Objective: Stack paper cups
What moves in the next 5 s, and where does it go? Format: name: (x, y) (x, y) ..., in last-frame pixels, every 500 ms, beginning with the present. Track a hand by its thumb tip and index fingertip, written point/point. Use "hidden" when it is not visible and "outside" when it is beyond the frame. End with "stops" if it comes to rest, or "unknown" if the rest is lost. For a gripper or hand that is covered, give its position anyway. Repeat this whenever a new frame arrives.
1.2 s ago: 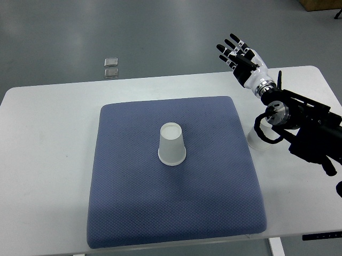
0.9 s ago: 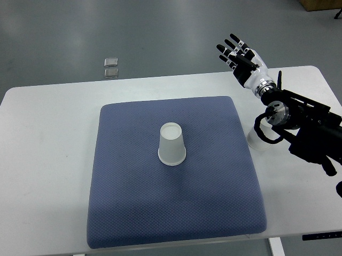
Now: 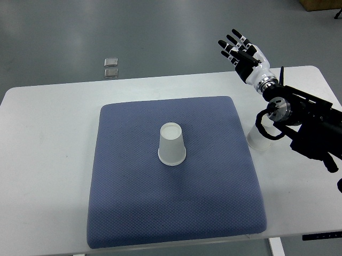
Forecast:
white paper cup: (262, 132) (262, 132) (262, 132) (262, 132) (262, 132) (262, 132) (262, 132) (262, 131) (262, 130) (261, 125) (232, 118)
five-fingered robot hand: (231, 52)/(233, 30) (228, 41)/(232, 14) (223, 35)/(230, 2) (242, 76)/(232, 48) (261, 116)/(235, 94) (268, 136)/(236, 117) (270, 139)/(240, 120) (270, 138)/(244, 121) (268, 134)/(248, 123) (265, 127)/(250, 119) (237, 121)/(220, 114)

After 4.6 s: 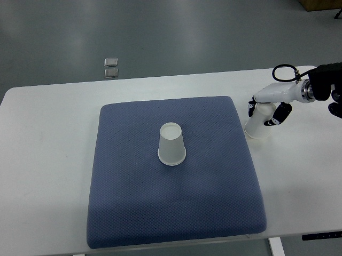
white paper cup: (260, 121) (225, 118) (190, 114) (171, 114) (175, 119) (176, 126) (174, 134) (173, 142) stops
five-fingered robot hand: (265, 124)/(250, 116) (231, 120)/(213, 114) (196, 116)/(176, 112) (177, 116)/(156, 113) (180, 121)/(160, 118) (184, 120)/(159, 113) (187, 114)/(155, 101) (190, 108)/(151, 90) (205, 76)/(187, 38) (224, 64)/(215, 29) (244, 58)/(241, 32)

